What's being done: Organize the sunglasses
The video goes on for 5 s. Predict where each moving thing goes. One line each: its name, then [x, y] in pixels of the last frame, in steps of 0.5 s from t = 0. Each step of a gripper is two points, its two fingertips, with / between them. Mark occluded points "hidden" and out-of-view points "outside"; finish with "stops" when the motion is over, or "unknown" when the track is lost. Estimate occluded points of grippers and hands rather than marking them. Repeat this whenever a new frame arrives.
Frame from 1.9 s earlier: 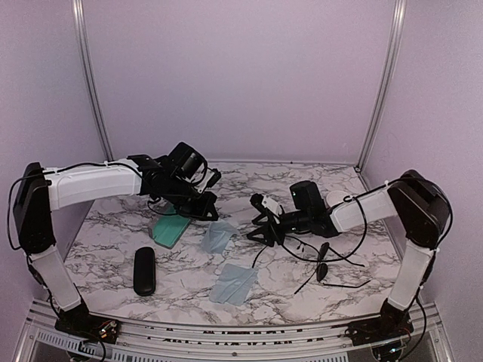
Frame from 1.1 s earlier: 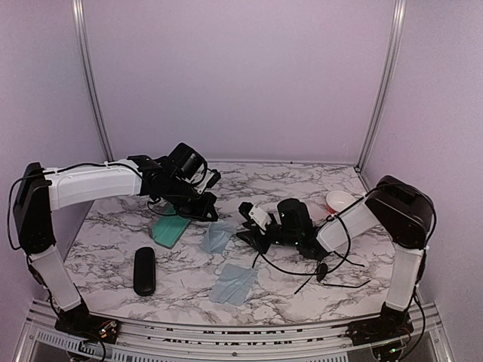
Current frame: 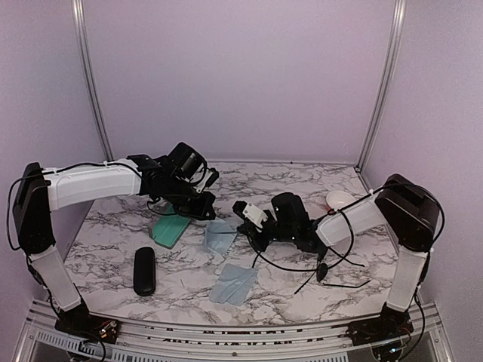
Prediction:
light blue cleaning cloth: [220, 236] [225, 207] [229, 203] [228, 217] [227, 231] [229, 241] [229, 240] [229, 240] [230, 240] [233, 239] [234, 239]
robot's left gripper: [214, 217]/[214, 217] [209, 190]/[209, 190] [210, 187]/[210, 187] [207, 220]/[207, 220] [208, 217]/[208, 217] [208, 241]/[208, 241] [209, 231]/[209, 231] [207, 230]/[207, 230] [208, 232]/[208, 232] [199, 229]/[206, 229] [195, 220]/[204, 221]
robot's right gripper: [239, 229]/[239, 229] [248, 199]/[248, 199] [253, 197]/[253, 197] [254, 226]/[254, 226] [254, 228]/[254, 228] [256, 250]/[256, 250] [257, 242]/[257, 242] [256, 239]/[256, 239] [255, 239]/[255, 239] [255, 239]/[259, 231] [254, 217]/[261, 208]

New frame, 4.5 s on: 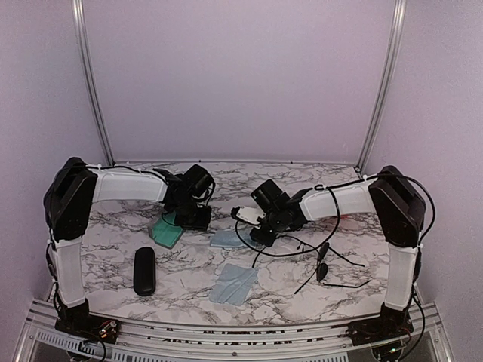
light blue cleaning cloth: [233, 239] [234, 239] [234, 239] [234, 239] [234, 239] [234, 239] [231, 240] [222, 242] [214, 244] stops
robot's left gripper: [199, 228]/[206, 229] [196, 221]/[205, 222] [207, 234]/[214, 234] [208, 241]/[215, 241] [210, 243]/[215, 242] [212, 244]/[216, 243] [212, 237]/[212, 237] [197, 242]/[197, 242] [194, 240]/[194, 240] [195, 246]/[195, 246] [195, 247]/[195, 247]
robot's right gripper: [254, 239]/[259, 230] [254, 218]/[261, 208] [258, 240]/[264, 232] [256, 241]/[262, 233] [256, 243]/[261, 235] [256, 244]/[261, 237] [254, 248]/[259, 241] [253, 251]/[258, 244] [251, 250]/[255, 244] [239, 257]/[242, 253] [230, 253]/[232, 250]

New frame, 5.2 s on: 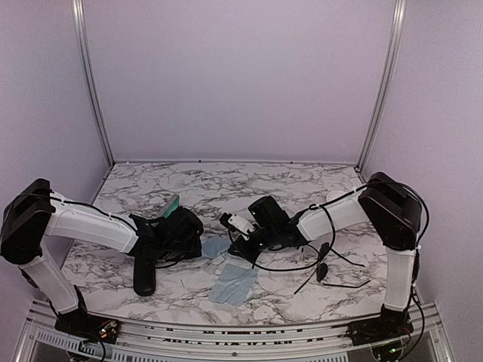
light blue cleaning cloth: [214, 247] [214, 247] [214, 247] [216, 247] [220, 247] [221, 243] [222, 238] [219, 241] [214, 250] [212, 256] [211, 258]
robot's left gripper: [194, 247]/[194, 247] [195, 248]/[195, 248] [195, 249]/[195, 249] [196, 246]/[196, 246] [197, 248]/[197, 248] [202, 231]/[202, 231] [195, 233]/[195, 233] [197, 218]/[197, 218] [191, 256]/[191, 256] [198, 260]/[198, 260] [169, 272]/[180, 272]
robot's right gripper: [231, 252]/[234, 248] [232, 252]/[235, 247] [231, 250]/[231, 249] [236, 250]/[236, 250] [245, 252]/[245, 252] [244, 229]/[244, 229] [248, 230]/[248, 230] [245, 213]/[245, 213] [247, 267]/[251, 261] [236, 244]/[241, 238] [239, 246]/[244, 240]

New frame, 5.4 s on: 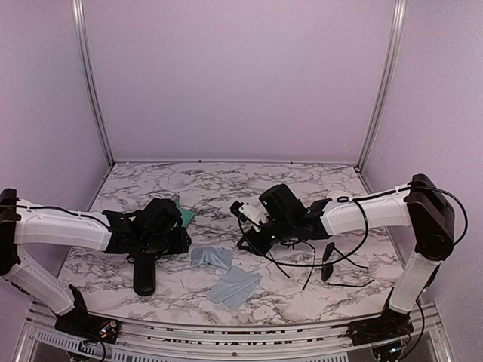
light blue cleaning cloth: [211, 258] [211, 258] [211, 258] [210, 251] [215, 245] [223, 241] [212, 240] [213, 242] [212, 241] [212, 241] hidden
robot's left gripper: [177, 243]/[190, 242] [190, 250]/[198, 251] [196, 248]/[198, 249] [198, 247]/[198, 247] [197, 223]/[197, 223] [220, 209]/[220, 209] [208, 215]/[208, 215] [204, 225]/[204, 225] [182, 226]/[195, 225] [165, 234]/[179, 233] [153, 223]/[167, 221]
robot's right gripper: [239, 246]/[244, 240] [243, 248]/[249, 243] [243, 249]/[249, 243] [243, 248]/[248, 243] [240, 246]/[245, 241] [249, 219]/[254, 213] [261, 222]/[267, 217] [250, 239]/[255, 233] [232, 256]/[236, 250] [222, 249]/[227, 243] [190, 258]/[191, 257]

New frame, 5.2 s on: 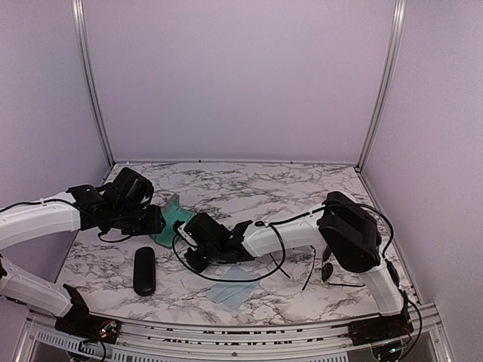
light blue cleaning cloth: hidden hidden hidden hidden [212, 241] [212, 241] [212, 242] [212, 243] [211, 255] [214, 265] [215, 268]
robot's left gripper: [150, 225]/[165, 224] [150, 226]/[164, 224] [147, 228]/[160, 226] [164, 237]/[177, 238] [162, 235]/[176, 235] [150, 238]/[164, 237] [150, 238]/[164, 237] [151, 238]/[164, 238] [164, 249]/[177, 250] [176, 263]/[186, 263] [188, 265]/[196, 266]
robot's right gripper: [191, 256]/[192, 256] [194, 253]/[195, 252] [195, 252]/[195, 252] [223, 277]/[223, 277] [207, 269]/[212, 262] [199, 264]/[204, 258] [205, 261]/[210, 255] [206, 258]/[206, 258] [216, 271]/[216, 271] [226, 284]/[226, 284] [226, 285]/[226, 285]

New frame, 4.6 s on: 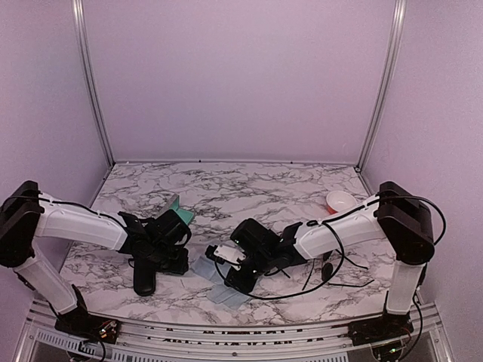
robot's left gripper: [178, 268]/[188, 269] [189, 266]/[197, 267] [196, 269]/[199, 269] [196, 271]/[196, 271] [194, 267]/[194, 267] [198, 249]/[198, 249] [191, 264]/[192, 264] [196, 253]/[198, 253] [203, 249]/[204, 249] stops
robot's right gripper: [226, 285]/[226, 285] [227, 285]/[227, 285] [227, 284]/[227, 284] [228, 285]/[228, 285] [227, 278]/[227, 278] [234, 265]/[234, 265] [227, 273]/[227, 273] [231, 263]/[231, 263] [237, 266]/[237, 266] stops

